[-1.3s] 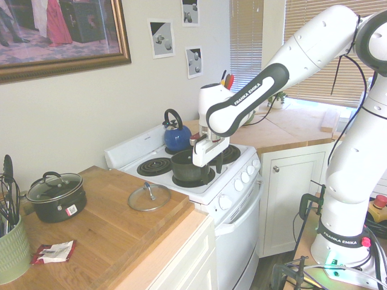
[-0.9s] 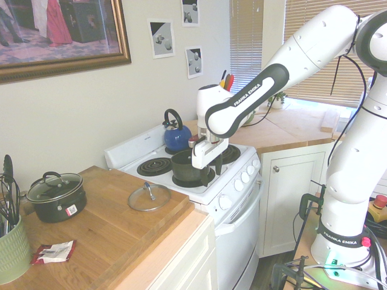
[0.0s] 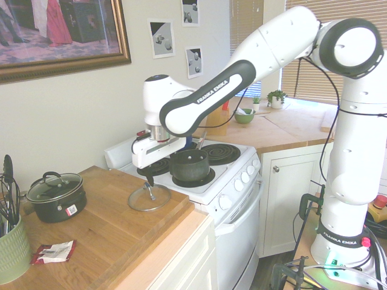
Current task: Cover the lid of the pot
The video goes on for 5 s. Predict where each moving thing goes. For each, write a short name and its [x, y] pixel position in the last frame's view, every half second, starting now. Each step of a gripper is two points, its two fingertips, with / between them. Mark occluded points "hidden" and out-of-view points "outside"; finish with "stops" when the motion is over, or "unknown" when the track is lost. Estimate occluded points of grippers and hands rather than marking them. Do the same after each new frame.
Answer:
glass pot lid: [149, 197] [149, 197] [149, 197] [149, 197] [149, 197] [150, 196] [148, 195] [153, 165] [168, 149] [189, 148] [190, 152]
robot gripper: [152, 187]/[172, 176] [138, 189]/[160, 180] [137, 195]/[160, 186] [141, 197]/[158, 190] [146, 196]/[156, 193] [149, 194]/[153, 192] [146, 191]/[149, 190] [150, 160]/[154, 160] [164, 144]/[169, 143] [186, 142]/[191, 142] [188, 146]/[192, 146]

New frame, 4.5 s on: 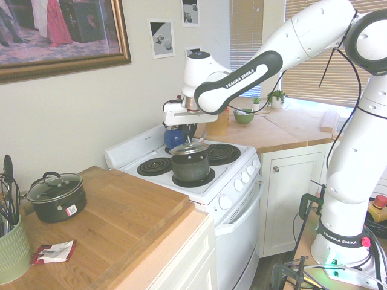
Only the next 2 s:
glass pot lid: [189, 147] [190, 151] [190, 153] [190, 155] [189, 156]
robot gripper: [186, 142]/[190, 141] [188, 146]/[192, 145] [187, 148]/[191, 148] [186, 151]/[191, 150] [186, 153]/[190, 152]

